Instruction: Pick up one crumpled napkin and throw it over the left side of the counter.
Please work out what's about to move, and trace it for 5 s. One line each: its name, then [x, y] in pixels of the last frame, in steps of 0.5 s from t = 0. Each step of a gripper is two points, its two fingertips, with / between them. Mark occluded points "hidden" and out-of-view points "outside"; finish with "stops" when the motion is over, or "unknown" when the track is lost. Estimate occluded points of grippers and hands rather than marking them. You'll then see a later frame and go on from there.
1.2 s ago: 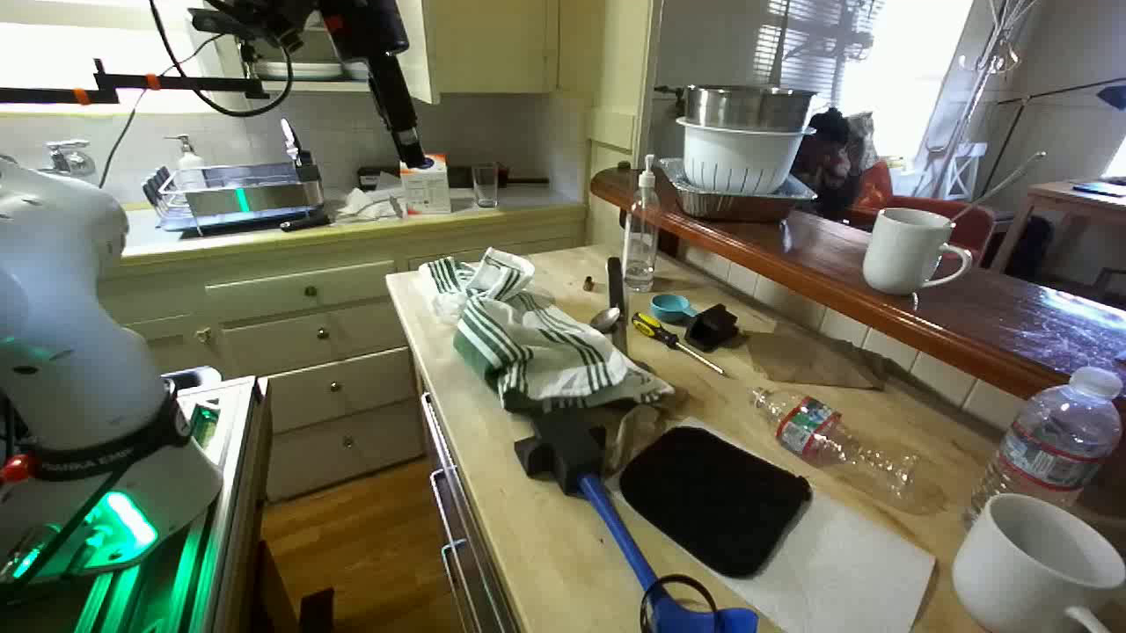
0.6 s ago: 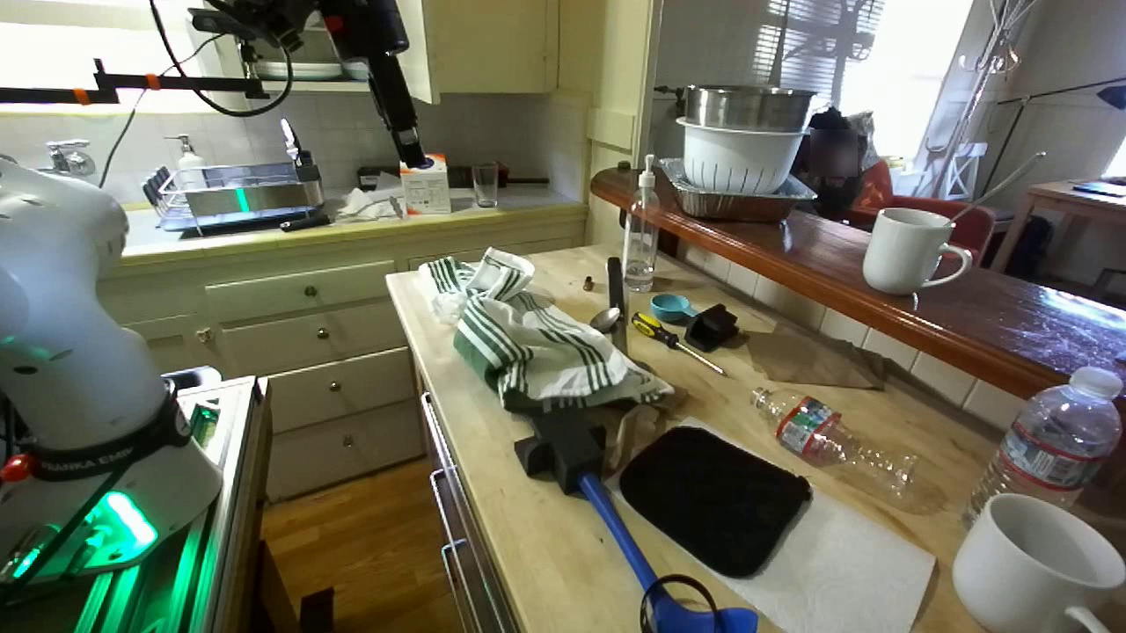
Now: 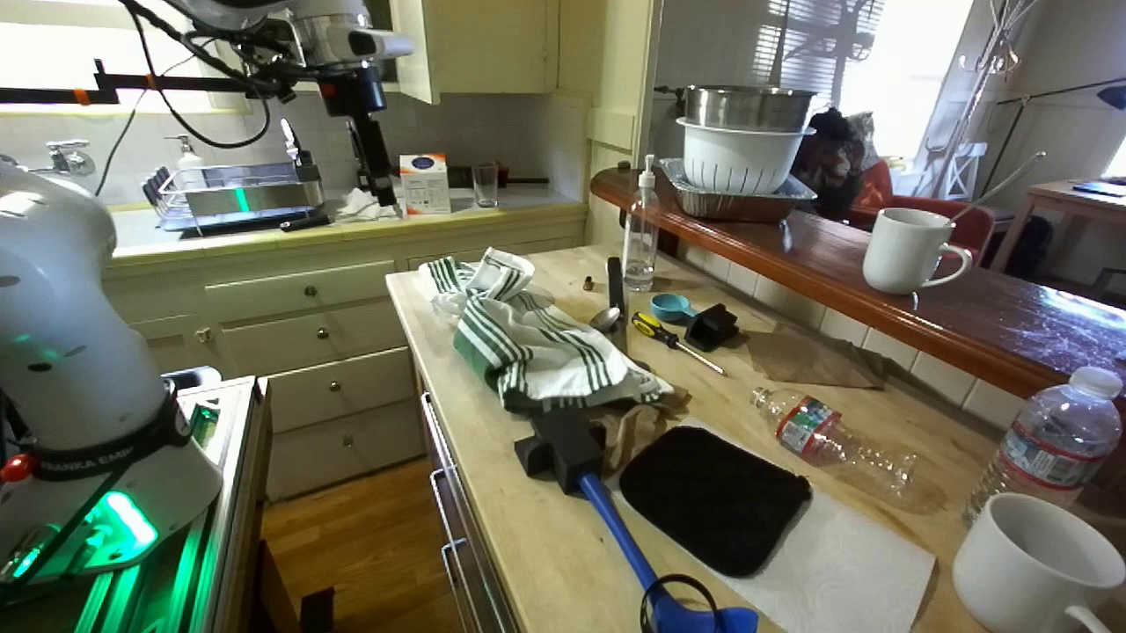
crumpled white napkin: [443, 301] [443, 301] [443, 301] [443, 301] [443, 301] [450, 302] [456, 292] [442, 236] [417, 193] [412, 194] [428, 181]
gripper: [391, 205]/[382, 197] [387, 230]/[375, 215] [419, 244]/[405, 231] [445, 291]/[430, 276] [445, 323]/[433, 309] [447, 317]/[444, 315] [447, 309]/[446, 309] [422, 248]/[422, 248] [393, 200]/[393, 200] [392, 207]/[392, 207] [421, 187]/[420, 187]

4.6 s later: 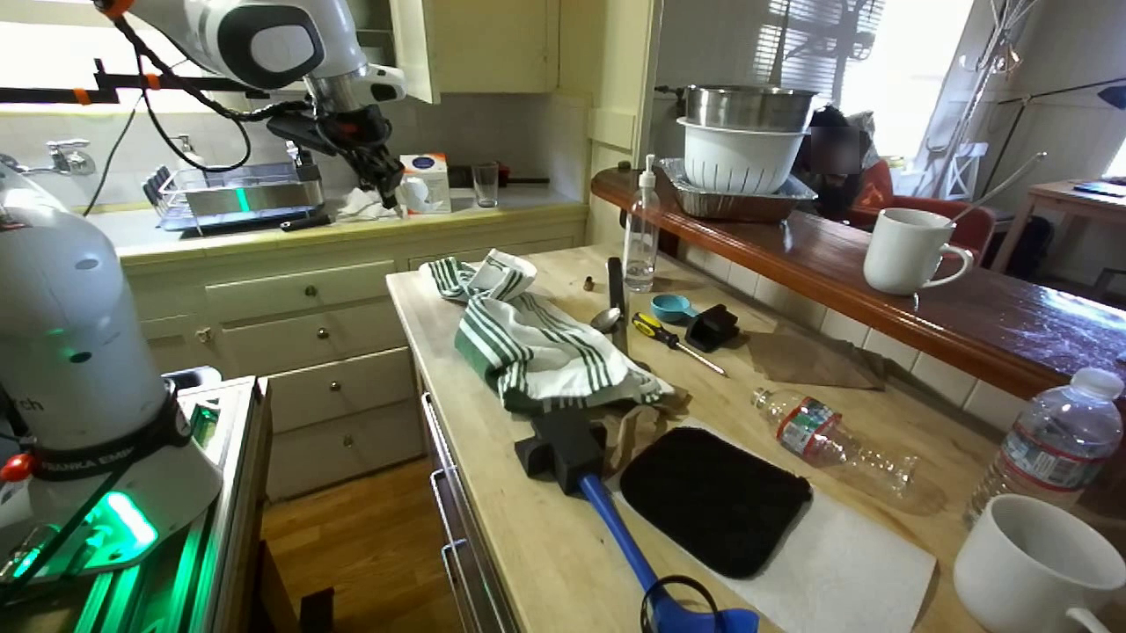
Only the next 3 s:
crumpled white napkin: [412, 195] [432, 177] [450, 166] [450, 189] [457, 195] [459, 200] hidden
gripper: [392, 207]/[392, 207] [431, 181]/[430, 181] [442, 173]/[441, 173] [443, 194]/[443, 194] [449, 196]/[446, 196] [466, 188]/[441, 189] [462, 158]/[424, 155]

